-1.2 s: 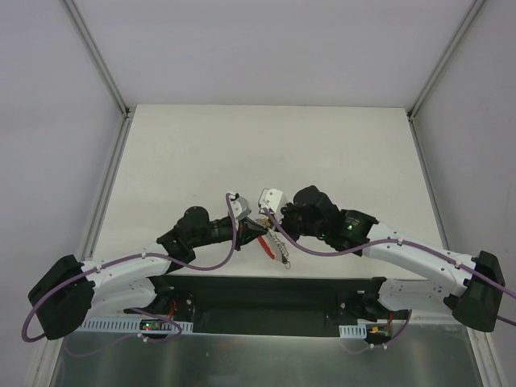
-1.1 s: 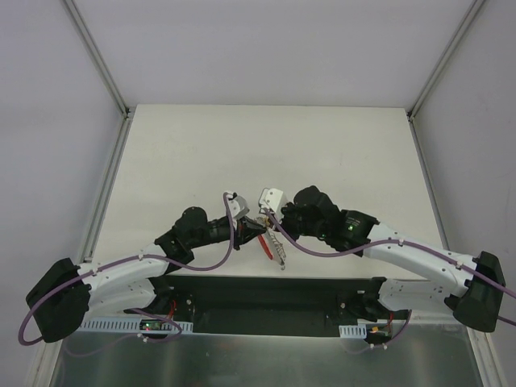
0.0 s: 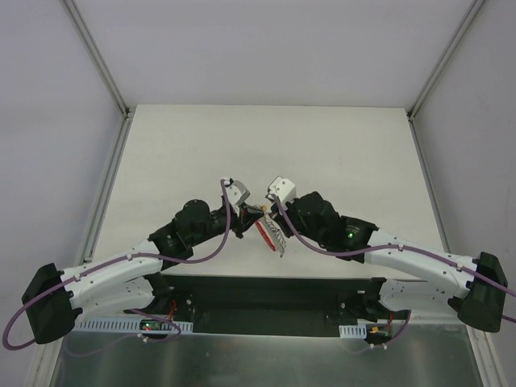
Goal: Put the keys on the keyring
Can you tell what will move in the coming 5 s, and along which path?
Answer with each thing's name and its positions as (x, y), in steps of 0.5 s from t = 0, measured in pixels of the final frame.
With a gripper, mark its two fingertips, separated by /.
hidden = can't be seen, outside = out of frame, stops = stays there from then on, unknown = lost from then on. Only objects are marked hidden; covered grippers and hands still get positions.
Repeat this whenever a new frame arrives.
red-handled metal keyring holder: (271, 233) (271, 234) (274, 237) (278, 235) (281, 233) (291, 230) (286, 233) (283, 235) (288, 231) (313, 200) (316, 188)
key with yellow tag: (264, 209) (267, 210) (272, 211) (269, 210) (266, 209) (280, 206) (292, 214) hidden hidden (345, 194) (342, 201)
robot's left gripper: (262, 210)/(263, 210) (269, 210)/(270, 210) (268, 211)/(268, 212) (277, 209)/(277, 209) (273, 211)/(273, 211) (264, 210)/(265, 211) (253, 205)/(267, 217) (264, 215)/(274, 234) (260, 211)/(274, 235) (214, 195)/(240, 202) (190, 203)/(217, 200)
robot's right gripper: (272, 214)/(272, 214) (275, 213)/(275, 213) (273, 219)/(273, 219) (275, 218)/(275, 218) (281, 214)/(281, 214) (282, 213)/(282, 213) (291, 212)/(291, 212) (290, 216)/(290, 216) (290, 216)/(290, 216) (328, 183)/(329, 183) (342, 208)/(347, 209)

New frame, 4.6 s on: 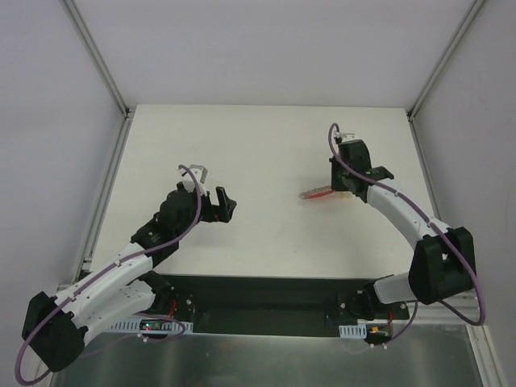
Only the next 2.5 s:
robot's left gripper: (210, 196)/(235, 201) (187, 203)/(213, 199) (151, 194)/(179, 189) (130, 199)/(160, 195) stops
robot's right gripper: (334, 183)/(335, 183) (343, 207)/(351, 209) (361, 187)/(390, 195) (403, 203)/(437, 216) (399, 209)/(432, 222) (403, 209)/(436, 224)

